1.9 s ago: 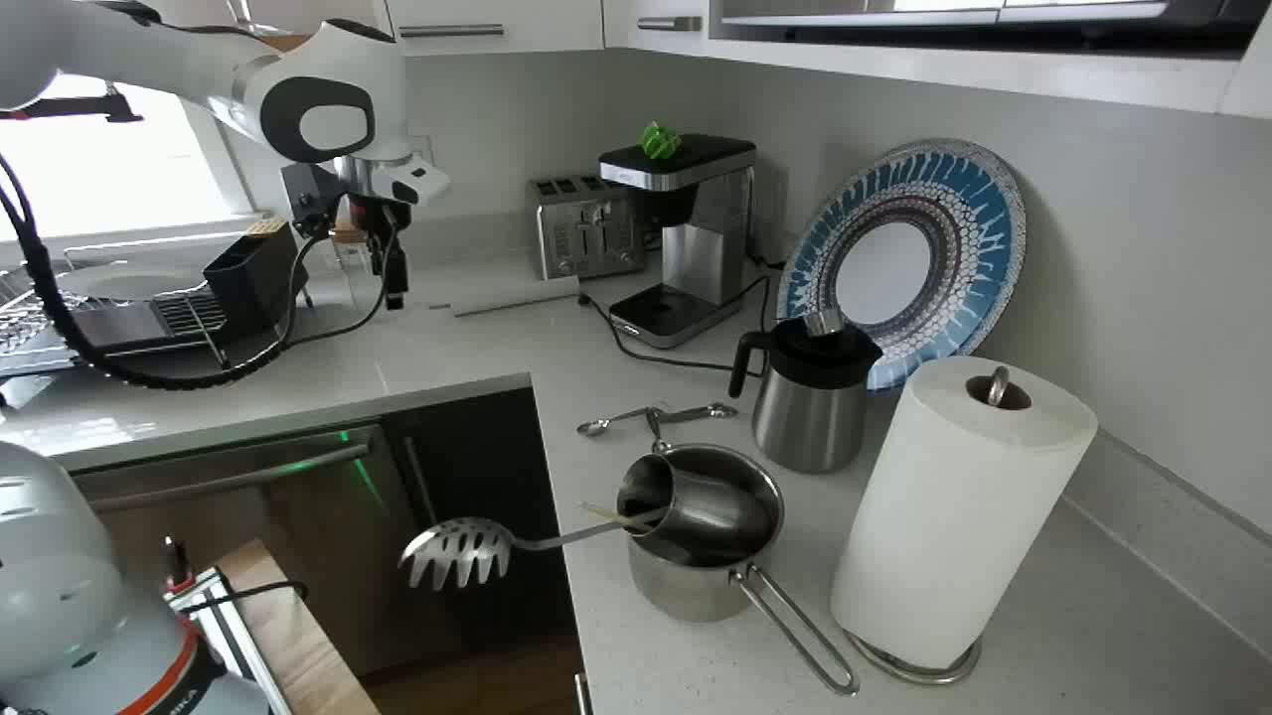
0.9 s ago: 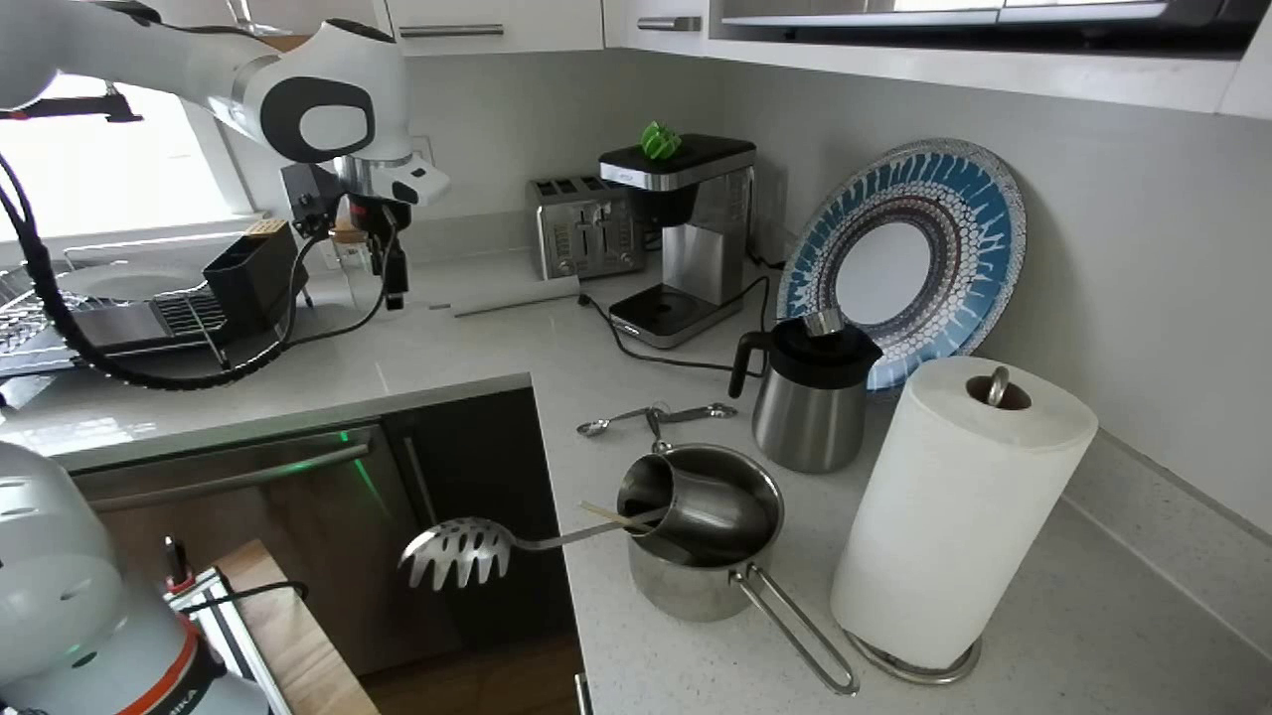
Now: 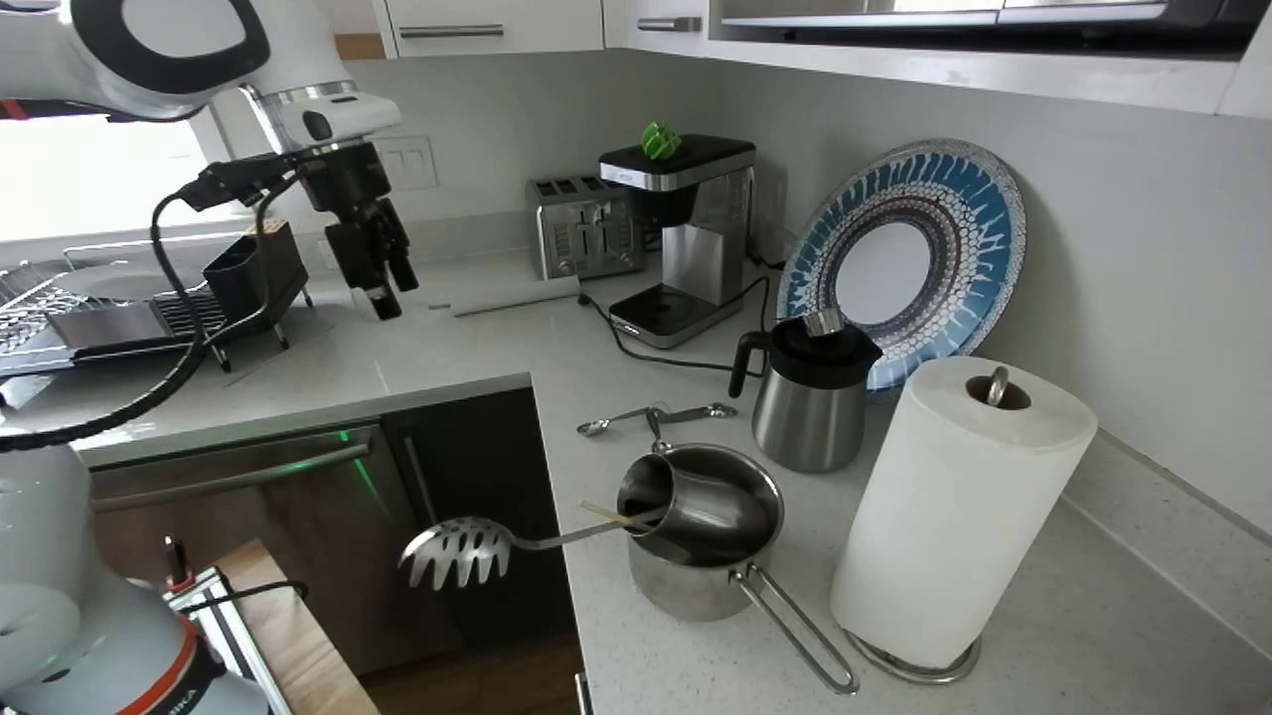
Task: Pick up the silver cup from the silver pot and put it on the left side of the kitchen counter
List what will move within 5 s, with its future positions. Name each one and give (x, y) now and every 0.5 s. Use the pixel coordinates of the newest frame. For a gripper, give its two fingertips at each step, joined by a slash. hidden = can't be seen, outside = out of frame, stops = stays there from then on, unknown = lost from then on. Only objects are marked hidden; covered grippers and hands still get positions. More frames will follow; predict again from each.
gripper: (396, 317)/(412, 292) (391, 329)/(425, 301) (406, 439)/(477, 398) (460, 425)/(526, 371) (585, 393)/(618, 322) (597, 399)/(630, 330) (665, 453)/(696, 376) (673, 467)/(703, 396) (667, 464)/(706, 395) (655, 481)/(697, 413) (688, 498)/(706, 464)

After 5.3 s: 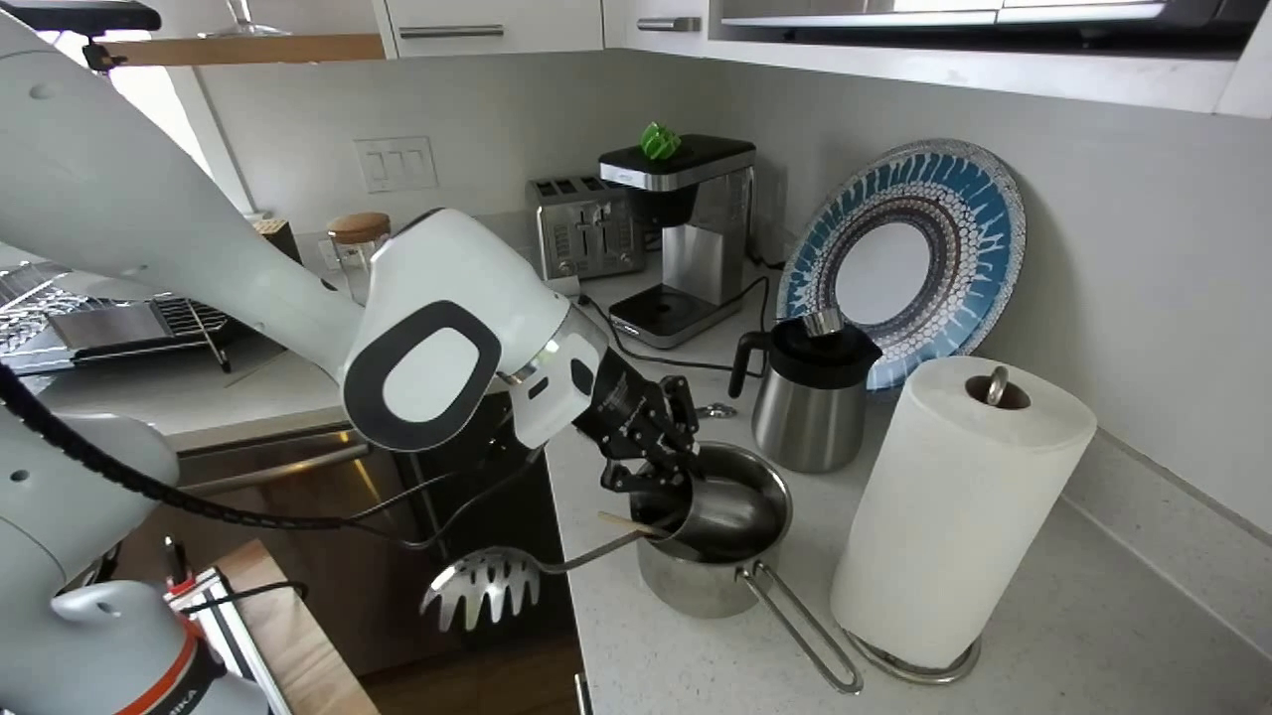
silver cup: (702, 514) (669, 492) (634, 479) (642, 506) (685, 474) (644, 355) (620, 327) (628, 295) (614, 279) (590, 277) (579, 277)
silver pot with long handle: (719, 540) (707, 527) (680, 524) (620, 581) (608, 598) stops
metal pasta spoon: (554, 566) (544, 518) (524, 482) (494, 474) (532, 443) (524, 312) (531, 276) (595, 253) (617, 237) (609, 229) (604, 223)
thin wooden stick: (656, 532) (633, 503) (603, 485) (597, 494) (640, 464) (609, 338) (591, 305) (616, 276) (610, 262) (585, 261) (573, 261)
small metal cylinder: hidden hidden hidden (635, 599) (614, 617) (628, 612) stops
gripper: (698, 485)/(704, 473) (691, 455)/(693, 451) (637, 449)/(639, 445) (642, 447)/(645, 442) (695, 428)/(697, 422) (635, 312)/(636, 308) (614, 296)/(615, 293) (621, 264)/(620, 262) (613, 236)/(611, 234) (586, 249)/(584, 248) (563, 258)/(560, 258)

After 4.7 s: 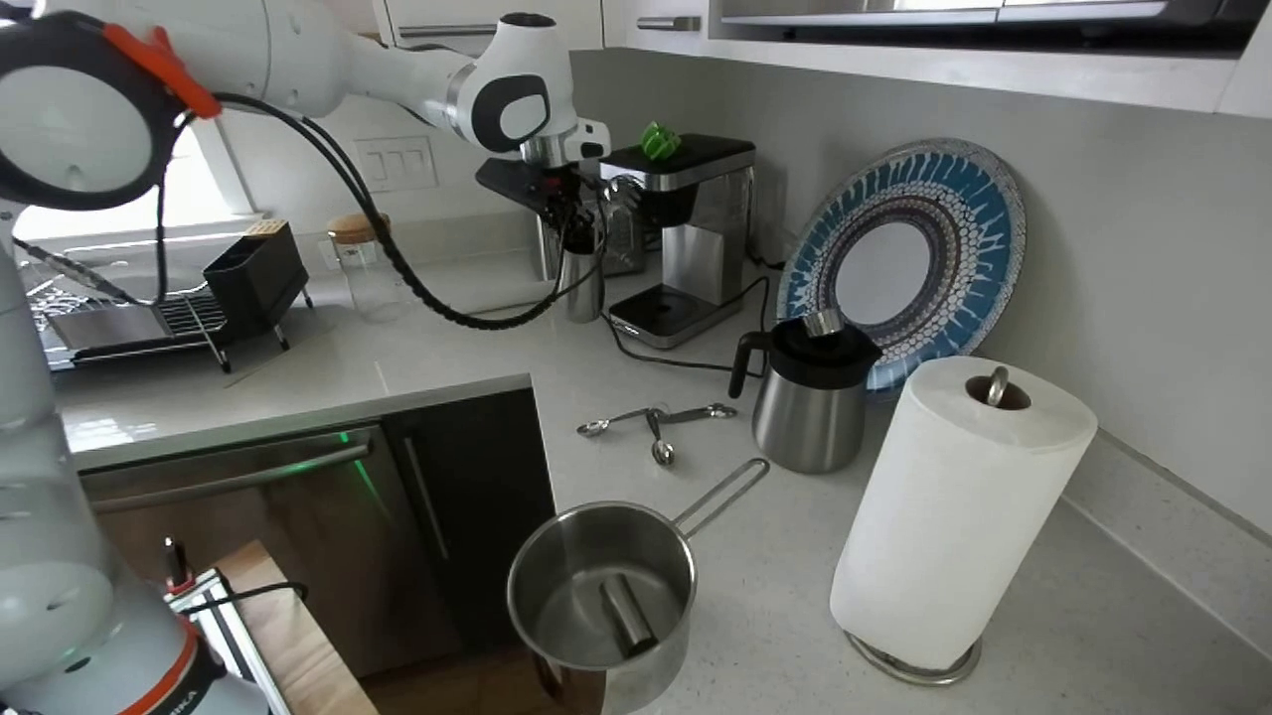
silver cup: (582, 276) (578, 278) (575, 277) (569, 273) (563, 269) (559, 263) (555, 265) (550, 275) stops
metal pasta spoon: (606, 226) (603, 222) (591, 220) (575, 216) (569, 212) (566, 209) (564, 211) (564, 220) stops
thin wooden stick: (576, 260) (572, 262) (566, 261) (559, 257) (553, 252) (548, 246) (543, 246) (538, 254) stops
gripper: (571, 253)/(569, 252) (564, 257)/(562, 257) (567, 259)/(565, 259) (552, 255)/(550, 255) (553, 259)/(551, 259) (546, 247)/(544, 247) (539, 247)/(537, 247) (534, 253)/(531, 253) (537, 262)/(526, 262) (542, 236)/(509, 240) (534, 210)/(494, 218)

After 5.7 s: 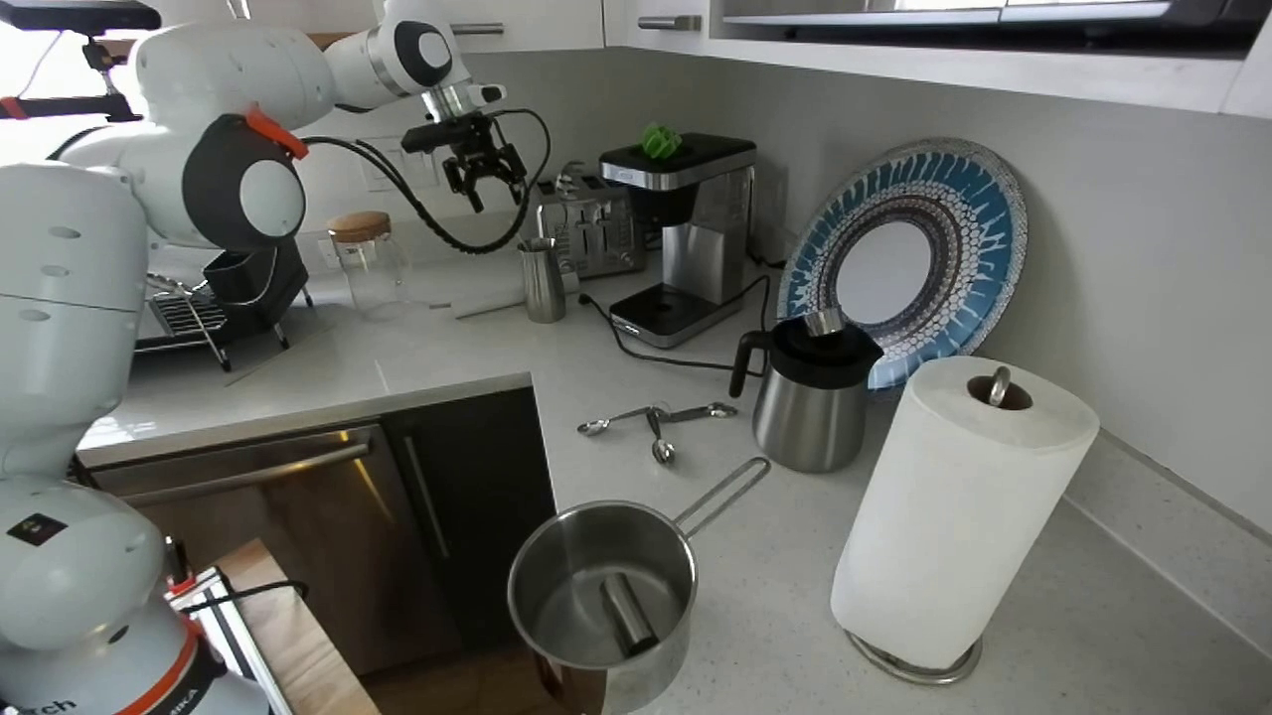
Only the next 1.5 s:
gripper: (521, 204)/(484, 212) (492, 193)/(455, 199) (425, 187)/(393, 189) (407, 192)/(375, 193)

